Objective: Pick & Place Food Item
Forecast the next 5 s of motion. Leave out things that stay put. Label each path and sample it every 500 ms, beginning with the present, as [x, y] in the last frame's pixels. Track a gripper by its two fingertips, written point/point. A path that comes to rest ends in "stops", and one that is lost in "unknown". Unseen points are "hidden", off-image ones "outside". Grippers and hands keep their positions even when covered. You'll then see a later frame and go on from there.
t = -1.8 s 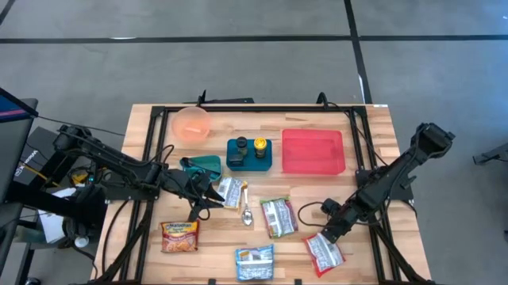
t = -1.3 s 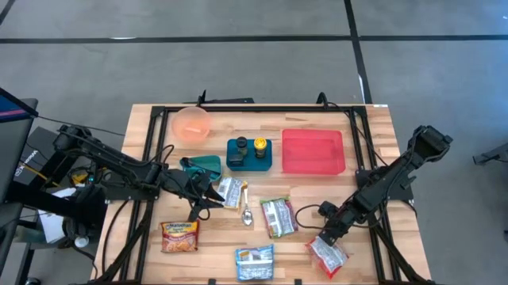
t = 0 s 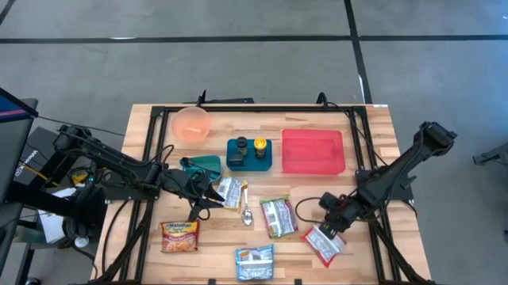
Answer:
red ramen packet: [325, 245] [319, 234] [314, 218] [310, 197] [310, 170] [316, 143] [326, 142] [334, 144] [331, 151] stops
robot's right gripper: [325, 224]/[325, 224] [322, 216]/[322, 216] [319, 206]/[319, 206] [317, 191]/[317, 191] [319, 164]/[319, 164] [326, 134]/[326, 134] [335, 127]/[335, 127] [337, 136]/[337, 136] [338, 140]/[338, 140] [342, 136]/[342, 136] [342, 136]/[342, 136]

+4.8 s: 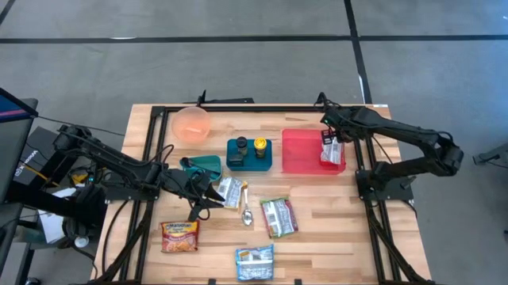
robot's right gripper: [342, 136]/[342, 136] [341, 136]/[343, 136] [339, 137]/[344, 136] [327, 140]/[332, 138] [310, 157]/[314, 153] [297, 176]/[299, 172] [294, 187]/[296, 183] [293, 192]/[295, 189] [287, 200]/[288, 197] [285, 203]/[286, 200] [282, 203]/[284, 201]

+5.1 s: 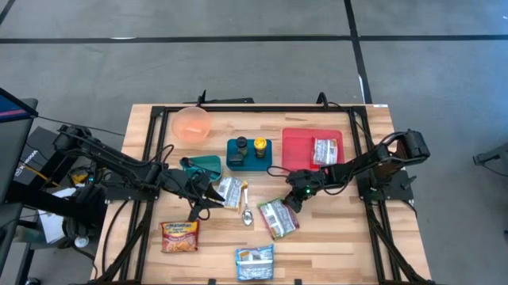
green ramen packet: [279, 219] [279, 219] [278, 216] [283, 205] [292, 190] [301, 172] [312, 152] [318, 145] [317, 146] [319, 146] [322, 147]
robot's right gripper: [283, 203]/[283, 201] [283, 201]/[283, 201] [282, 200]/[282, 200] [286, 191]/[286, 191] [294, 180]/[294, 180] [303, 166]/[303, 166] [316, 141]/[316, 141] [326, 131]/[326, 131] [318, 134]/[318, 134] [322, 135]/[322, 135] [332, 135]/[332, 135]

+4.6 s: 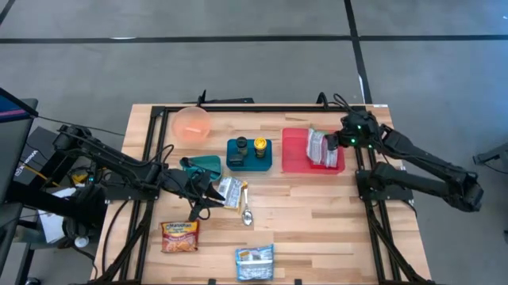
robot's left gripper: [225, 200]/[224, 205] [225, 200]/[224, 205] [225, 200]/[224, 205] [225, 200]/[224, 205] [225, 200]/[224, 205] [225, 201]/[224, 205] [222, 210]/[220, 215] [213, 220]/[212, 225] [200, 216]/[200, 220] [194, 212]/[196, 217] [194, 215]/[196, 221]
robot's right gripper: [325, 136]/[325, 136] [333, 135]/[333, 135] [342, 136]/[342, 136] [342, 137]/[342, 137] [340, 134]/[345, 135] [341, 130]/[345, 130] [334, 132]/[336, 131] [331, 139]/[333, 137] stops

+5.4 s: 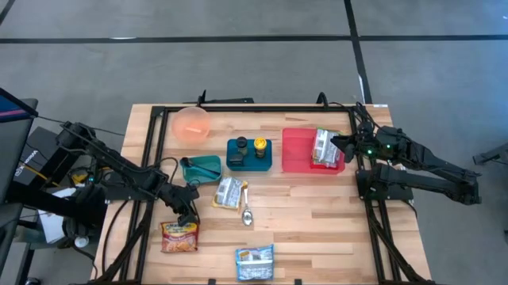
orange ramen packet: [180, 237] [180, 237] [180, 237] [180, 236] [181, 236] [190, 237] [207, 233] [223, 211] [232, 179] [238, 165] [243, 161]
robot's left gripper: [195, 217]/[197, 223] [195, 222]/[197, 228] [193, 225]/[195, 230] [193, 227]/[193, 228] [195, 228]/[195, 228] [203, 232]/[203, 232] [211, 230]/[211, 230] [223, 199]/[223, 199] [226, 169]/[226, 170] [234, 157]/[234, 157] [235, 155]/[235, 155]
robot's right gripper: [330, 140]/[333, 138] [330, 140]/[333, 138] [330, 140]/[333, 138] [330, 140]/[333, 138] [330, 140]/[333, 138] [330, 140]/[333, 138] [330, 140]/[333, 138] [330, 138]/[332, 136] [322, 136]/[324, 133] [305, 141]/[307, 138] [293, 151]/[294, 147]

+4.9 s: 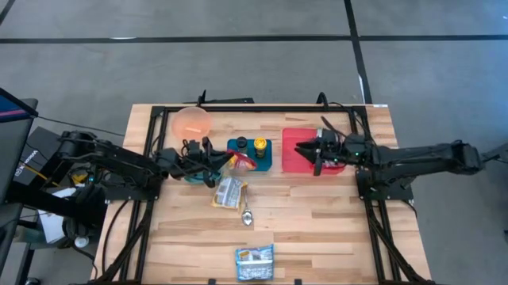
orange ramen packet: [240, 161] [251, 162] [258, 163] [259, 162] [259, 163] [259, 164] [258, 165] [258, 165] [264, 162] [272, 157] [289, 146]
robot's left gripper: [234, 154]/[234, 154] [247, 157]/[247, 157] [254, 158]/[254, 158] [255, 156]/[255, 156] [255, 157]/[255, 157] [255, 159]/[255, 159] [255, 159]/[255, 159] [255, 159]/[256, 162] [249, 156]/[251, 164] [243, 158]/[245, 165] [243, 158]/[245, 166]
robot's right gripper: [295, 148]/[296, 144] [284, 163]/[285, 157] [278, 168]/[279, 157] [269, 173]/[269, 161] [265, 172]/[267, 161] [266, 170]/[267, 163] [266, 168]/[267, 168] [267, 168]/[267, 168] [268, 167]/[268, 167] [281, 160]/[281, 160] [301, 148]/[301, 148]

